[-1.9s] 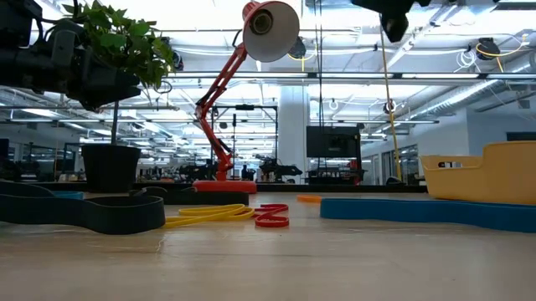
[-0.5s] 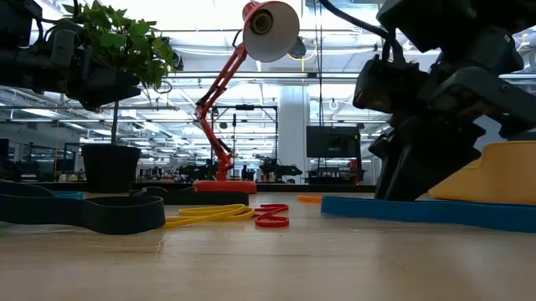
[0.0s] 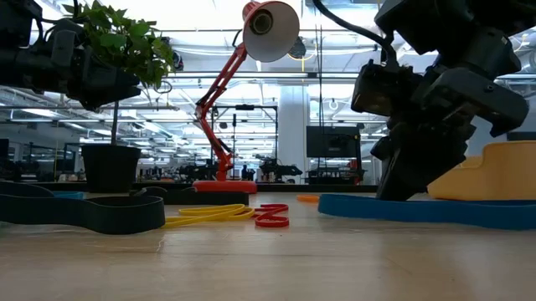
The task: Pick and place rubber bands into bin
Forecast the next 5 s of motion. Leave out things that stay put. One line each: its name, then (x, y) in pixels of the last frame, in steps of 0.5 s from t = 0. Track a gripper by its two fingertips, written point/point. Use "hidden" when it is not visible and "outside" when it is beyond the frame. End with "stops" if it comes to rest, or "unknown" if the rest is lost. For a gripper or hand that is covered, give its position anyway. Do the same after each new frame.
wide blue rubber band: (433, 211) (338, 77) (383, 27) (425, 69) (472, 135) (482, 163) hidden hidden hidden hidden hidden
robot's right gripper: (382, 210)/(382, 210) (340, 47)/(340, 47) (357, 3)/(357, 3) (399, 51)/(399, 51) (465, 117)/(465, 117) (510, 161)/(511, 160) (496, 161)/(506, 158) (391, 88)/(398, 100) (325, 21)/(328, 32) (305, 119)/(310, 122) (312, 186)/(319, 185)

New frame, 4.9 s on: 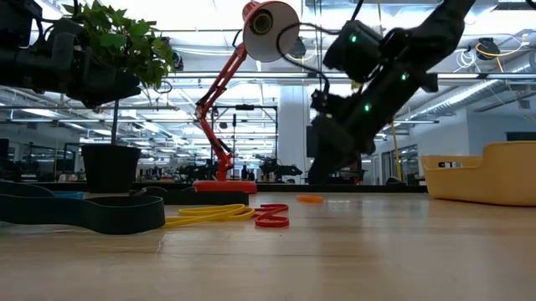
small orange rubber band: (310, 198) (310, 198) (311, 198) (333, 139) (362, 65) hidden hidden hidden hidden hidden hidden
robot's right gripper: (310, 175)/(317, 175) (313, 204)/(320, 204) (317, 205)/(317, 205) (304, 97)/(304, 97) (360, 58)/(360, 58) (432, 100)/(432, 100) (486, 164)/(486, 164) (484, 167)/(484, 167) (479, 167)/(490, 165) (390, 95)/(401, 105) (346, 12)/(344, 28)

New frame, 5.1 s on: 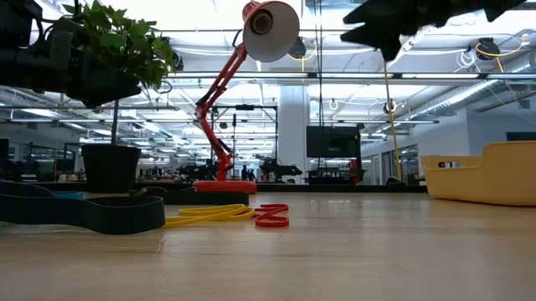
thin red rubber band: (271, 215) (271, 215) (271, 215) (271, 215) (271, 215) (272, 215) (274, 212) (275, 211) (276, 148) (285, 113) (296, 88)
robot's left gripper: (142, 90)/(140, 81) (153, 54)/(147, 39) (218, 78)/(208, 76) (294, 116)/(280, 119) (287, 184)/(275, 195) (279, 214)/(268, 222) (271, 223)/(266, 228) (271, 218)/(271, 218) (280, 117)/(280, 117) (293, 37)/(293, 37) (298, 38)/(298, 38)
robot's right gripper: (344, 21)/(342, 36) (338, 27)/(336, 42) (341, 33)/(340, 47) (351, 52)/(350, 66) (360, 43)/(356, 60) (362, 47)/(356, 62) (363, 50)/(358, 65) (362, 50)/(358, 65) (362, 49)/(358, 64) (349, 29)/(344, 47) (316, 52)/(314, 68)

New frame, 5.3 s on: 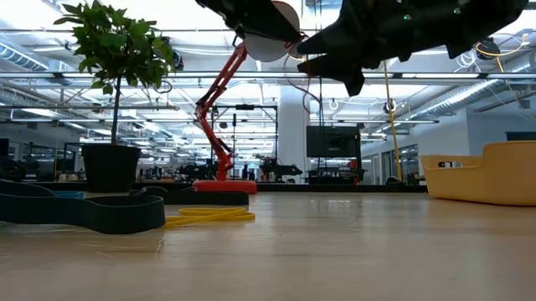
thin red rubber band: (302, 74) (313, 83) (324, 93) (347, 103) (415, 119) (483, 134) (501, 149) (501, 157) hidden hidden hidden
robot's left gripper: (299, 37)/(299, 37) (299, 39)/(299, 38) (299, 39)/(300, 37) (276, 69)/(279, 65) (267, 79)/(270, 75) (267, 82)/(271, 79) (267, 84)/(271, 80) (266, 84)/(271, 80) (252, 98)/(250, 95) (245, 153)/(238, 156) (235, 198)/(228, 204)
robot's right gripper: (299, 51)/(299, 67) (298, 60)/(298, 61) (304, 55)/(304, 55) (335, 54)/(335, 54) (403, 78)/(403, 78) (472, 108)/(472, 108) (511, 132)/(511, 132) (516, 142)/(517, 142) (491, 142)/(506, 142) (470, 137)/(485, 141) (467, 136)/(482, 140)

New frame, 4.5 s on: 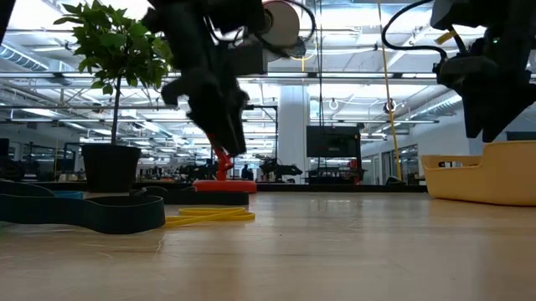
black rubber band: (191, 196) (192, 196) (192, 196) (206, 179) (264, 117) (281, 76) (283, 74) (285, 72) (295, 72) (337, 81) (379, 90)
thin purple rubber band: hidden hidden hidden hidden (225, 201) (236, 202) stops
robot's left gripper: (245, 153)/(238, 156) (235, 198)/(228, 204) (231, 203)/(231, 203) (234, 172)/(234, 172) (274, 72)/(274, 72) (293, 34)/(294, 34) (296, 28)/(296, 28) (295, 30)/(295, 29) (295, 29)/(296, 28) (293, 33)/(296, 28) (260, 77)/(262, 69)
robot's right gripper: (470, 137)/(485, 141) (467, 136)/(482, 140) (466, 136)/(481, 140) (441, 115)/(454, 123) outside/(367, 17) (355, 14)/(347, 39) (318, 27)/(314, 50) (295, 21)/(294, 34) (295, 28)/(295, 28) (297, 25)/(297, 25) (353, 50)/(353, 50)

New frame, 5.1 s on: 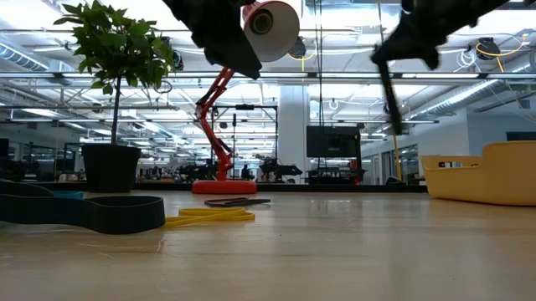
black rubber band: (387, 92) (447, 128) (480, 156) hidden hidden hidden hidden hidden hidden hidden hidden
robot's left gripper: (259, 77)/(261, 69) (259, 78)/(261, 71) (260, 80)/(262, 73) (262, 77)/(265, 70) (258, 81)/(260, 74) (249, 89)/(251, 82) (246, 91)/(248, 84) (247, 90)/(249, 83) (236, 111)/(237, 106) (234, 181)/(229, 183) (240, 206)/(234, 209)
robot's right gripper: (370, 59)/(370, 59) (440, 105)/(440, 105) (504, 154)/(504, 154) (500, 159)/(502, 159) (488, 160)/(502, 158) (485, 160)/(500, 158) (482, 160)/(494, 158) (469, 160)/(484, 159) (471, 161)/(485, 162) (458, 159)/(471, 161) (456, 159)/(470, 161)

